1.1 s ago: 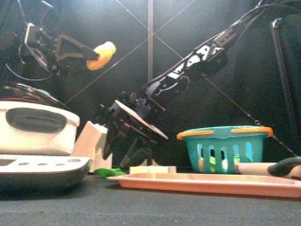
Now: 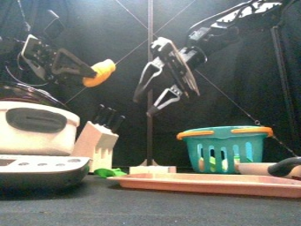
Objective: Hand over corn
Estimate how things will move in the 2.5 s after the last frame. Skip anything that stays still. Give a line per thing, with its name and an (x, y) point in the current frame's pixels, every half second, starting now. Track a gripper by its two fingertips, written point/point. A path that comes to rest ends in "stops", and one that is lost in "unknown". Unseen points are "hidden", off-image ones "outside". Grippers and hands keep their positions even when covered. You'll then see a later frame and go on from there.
yellow toy corn: (99, 73) (106, 91) (115, 90) (122, 88) stops
robot's left gripper: (95, 75)/(88, 67) (101, 92)/(93, 85) (111, 89)/(99, 85) (117, 86)/(105, 82) (117, 84)/(106, 80) (120, 82)/(110, 74)
robot's right gripper: (136, 92)/(152, 110) (137, 64)/(147, 87) (136, 64)/(143, 82) (130, 67)/(138, 84) (131, 69)/(137, 83) (132, 72)/(139, 86)

